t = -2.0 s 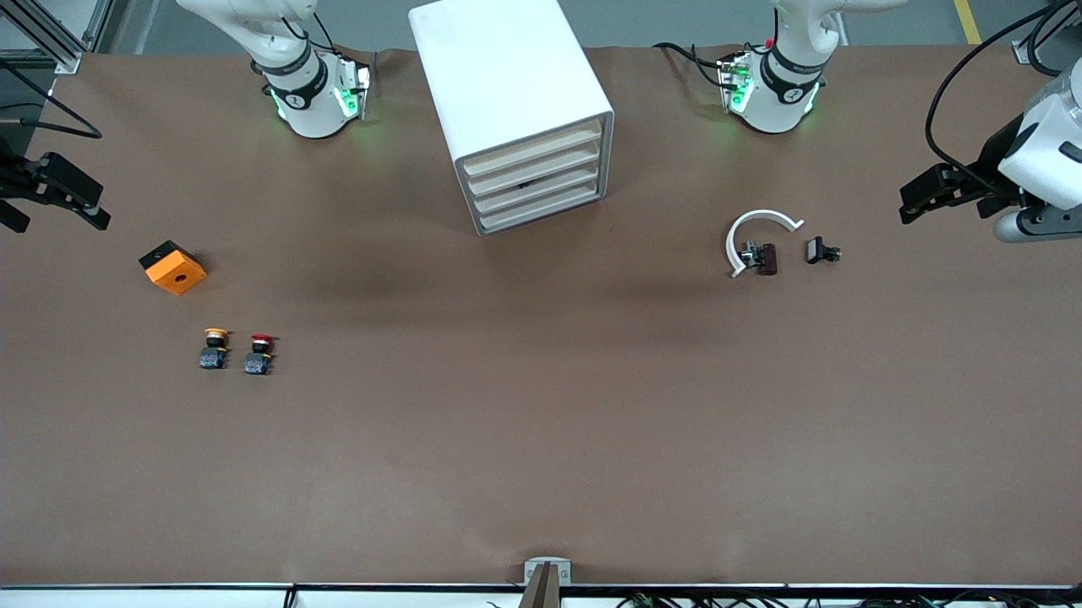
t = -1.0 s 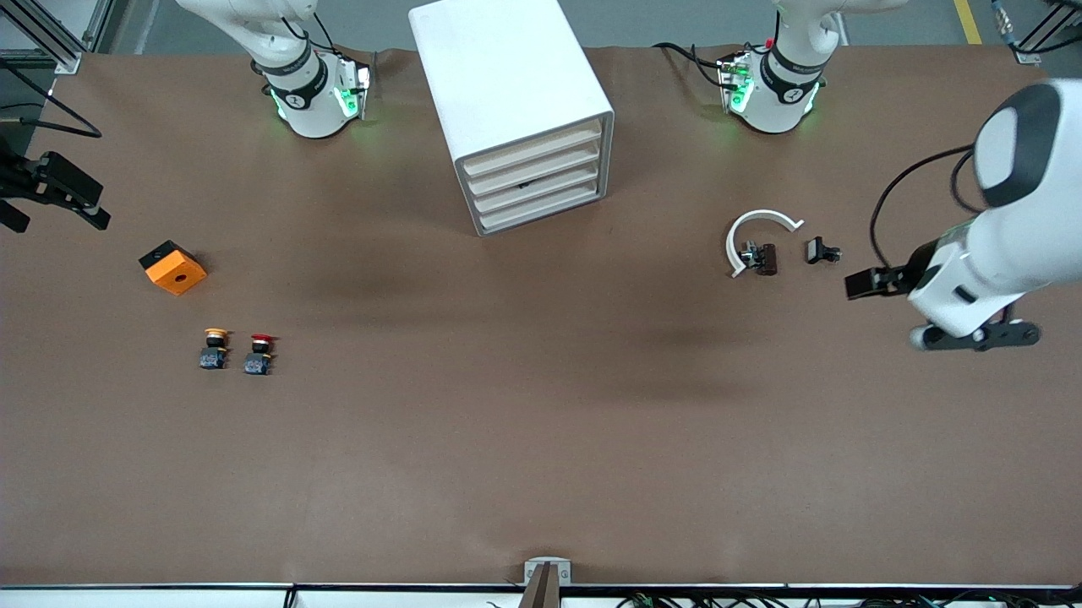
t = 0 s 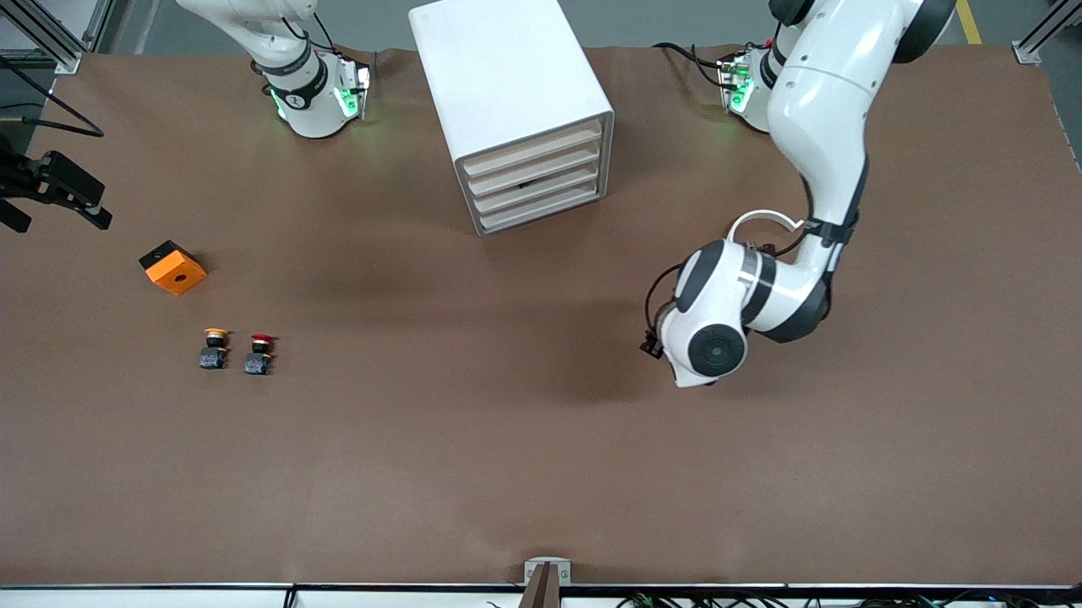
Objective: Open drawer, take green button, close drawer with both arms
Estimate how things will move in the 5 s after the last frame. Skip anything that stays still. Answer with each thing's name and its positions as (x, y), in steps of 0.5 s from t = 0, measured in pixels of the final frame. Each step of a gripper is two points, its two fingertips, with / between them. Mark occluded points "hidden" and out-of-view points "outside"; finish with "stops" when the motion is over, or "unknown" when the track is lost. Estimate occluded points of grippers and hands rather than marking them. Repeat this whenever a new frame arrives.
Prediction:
green button: hidden hidden hidden hidden hidden hidden hidden hidden (543, 198) (551, 216) (559, 239)
white drawer: (519, 145) (519, 145) (519, 145) (519, 145) (519, 145) (519, 145) (519, 145) (521, 150) (527, 163) (537, 187) (546, 208)
robot's left gripper: (650, 329)/(674, 290) (621, 313)/(635, 272) (607, 278)/(614, 237) (570, 248)/(570, 208) (557, 233)/(554, 199) (543, 213)/(540, 188) (542, 204)/(539, 185) (538, 195)/(536, 183) (542, 200)/(541, 195) (562, 241)/(560, 237) (566, 265)/(565, 259)
robot's right gripper: (31, 226)/(106, 223) (31, 226)/(106, 223) (31, 226)/(106, 223) (31, 226)/(106, 223) (31, 226)/(106, 223) (31, 226)/(106, 223) (31, 226)/(106, 223) (42, 227)/(118, 223) (69, 240)/(143, 233) (177, 274)/(244, 269) (363, 236)/(419, 251)

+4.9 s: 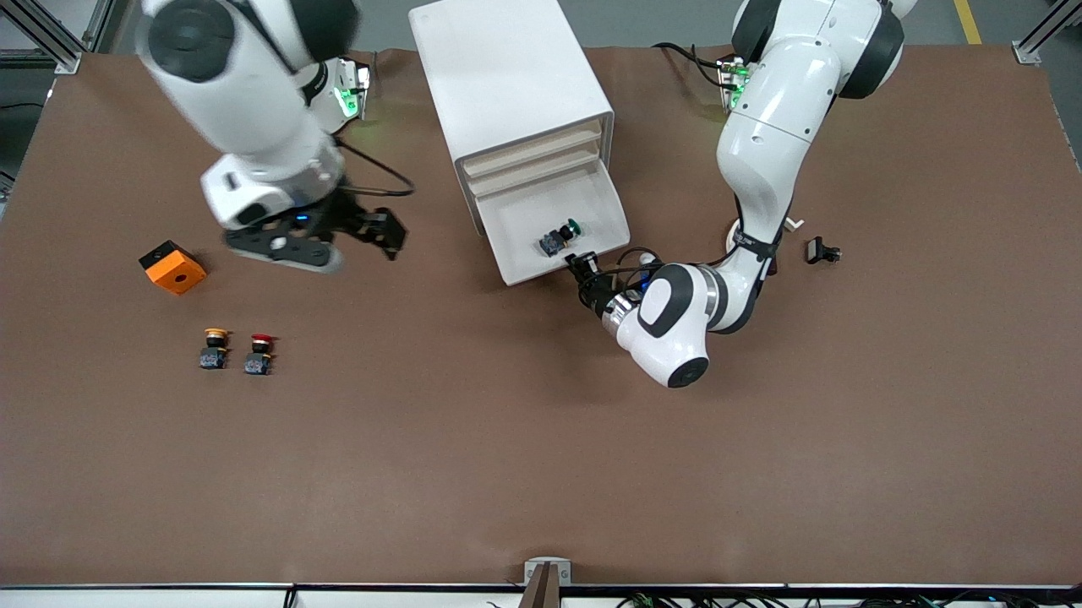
green button: (560, 238) (558, 241) (558, 241) (558, 241) (558, 241) (558, 241) (558, 241) (558, 241) hidden (418, 280) (331, 323)
robot's left gripper: (567, 261)/(566, 256) (571, 285)/(566, 262) (586, 329)/(581, 287) (592, 360)/(601, 312) (617, 378)/(634, 331) (627, 377)/(648, 333) (626, 368)/(657, 330) (617, 357)/(654, 326) (616, 354)/(656, 327) (602, 331)/(643, 308) (578, 311)/(619, 292)
robot's right gripper: (333, 242)/(391, 254) (435, 242)/(481, 269) (492, 239)/(525, 275) (518, 239)/(548, 274) (532, 235)/(563, 267) (532, 231)/(564, 262) (535, 236)/(561, 264) (544, 246)/(557, 260) (532, 251)/(546, 266) (437, 276)/(457, 287) (308, 341)/(331, 342)

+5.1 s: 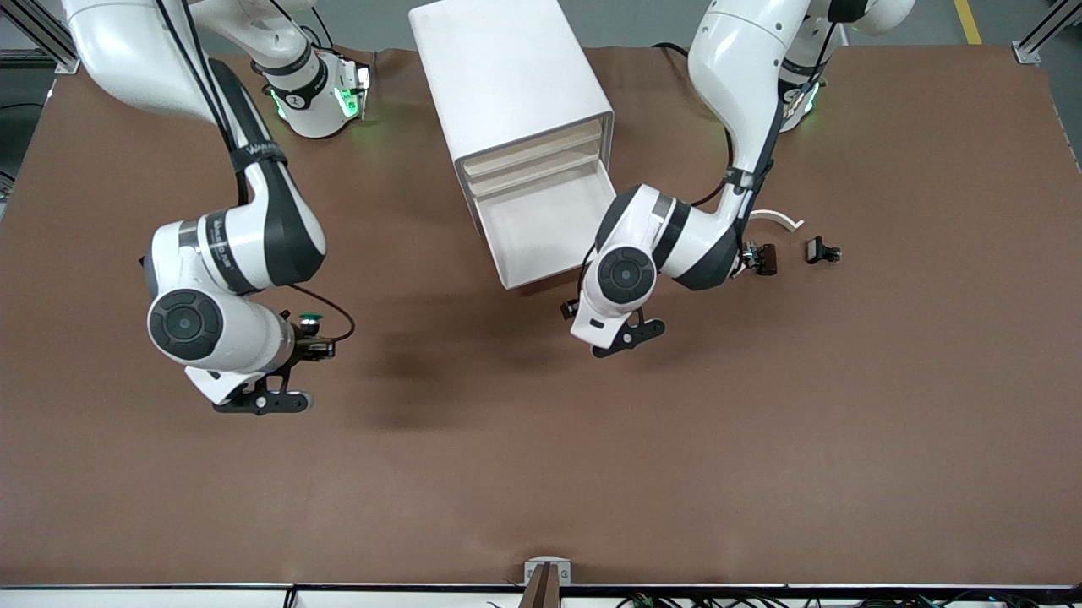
green button: (308, 334) (295, 356) (298, 355) (303, 352) stops
white drawer: (548, 211) (546, 208) (537, 186) (526, 162) (519, 145) stops
robot's left gripper: (576, 307)/(618, 289) (563, 274)/(605, 263) (542, 248)/(584, 241) (530, 213)/(573, 210) (528, 202)/(570, 199) (526, 211)/(568, 208) (588, 297)/(634, 286) (690, 336)/(742, 325) (830, 318)/(888, 310) (883, 273)/(948, 267) (921, 229)/(994, 226)
robot's right gripper: (295, 352)/(319, 352) (278, 376)/(300, 375) (297, 362)/(317, 361) (293, 362)/(313, 362) (295, 360)/(314, 360) (286, 361)/(312, 361) (264, 360)/(311, 358) (225, 324)/(281, 322) (176, 276)/(239, 277) (113, 235)/(186, 238) (53, 230)/(129, 227)

